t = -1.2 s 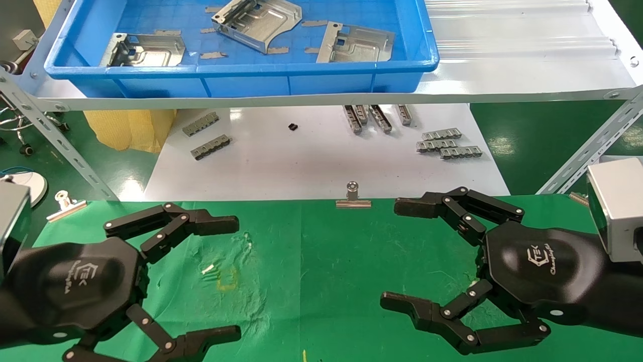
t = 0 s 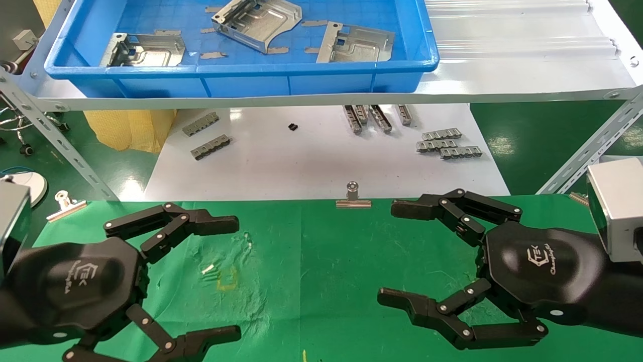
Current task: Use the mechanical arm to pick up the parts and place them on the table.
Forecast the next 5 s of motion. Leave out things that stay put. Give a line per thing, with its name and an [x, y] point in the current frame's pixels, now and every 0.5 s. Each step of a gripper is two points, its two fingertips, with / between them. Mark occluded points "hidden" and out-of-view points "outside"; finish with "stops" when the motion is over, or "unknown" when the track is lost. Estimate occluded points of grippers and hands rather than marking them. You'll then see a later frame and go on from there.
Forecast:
stamped silver metal bracket: [258, 21] [258, 21] [258, 21] [258, 21] [258, 21] [258, 21] [258, 21] [258, 21] hidden [248, 98] [219, 196]
robot's left gripper: [235, 318]/[234, 231] [235, 318]/[234, 231] [241, 267]/[234, 190] [244, 41]/outside [250, 2]/outside [250, 10]/outside [247, 5]/outside outside outside [232, 46]/[229, 37] [219, 186]/[219, 178]
robot's right gripper: [386, 294]/[393, 203] [377, 278]/[384, 213] [372, 255]/[375, 229] [372, 245]/[373, 239] [372, 244]/[372, 240] [372, 246]/[373, 238] [372, 259]/[376, 227] [380, 283]/[386, 210] [387, 296]/[394, 203] stops

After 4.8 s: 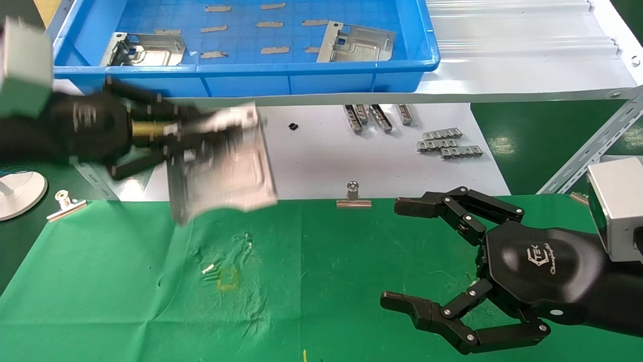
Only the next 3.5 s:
stamped silver metal bracket: [221, 163] [215, 246] [219, 277] stops
robot's left gripper: [220, 129]/[218, 120] [218, 236]/[219, 229] [223, 246]/[224, 239] [227, 242]/[227, 227] [222, 240]/[217, 209] [229, 241]/[221, 198] [235, 241]/[224, 191] [236, 252]/[227, 194]

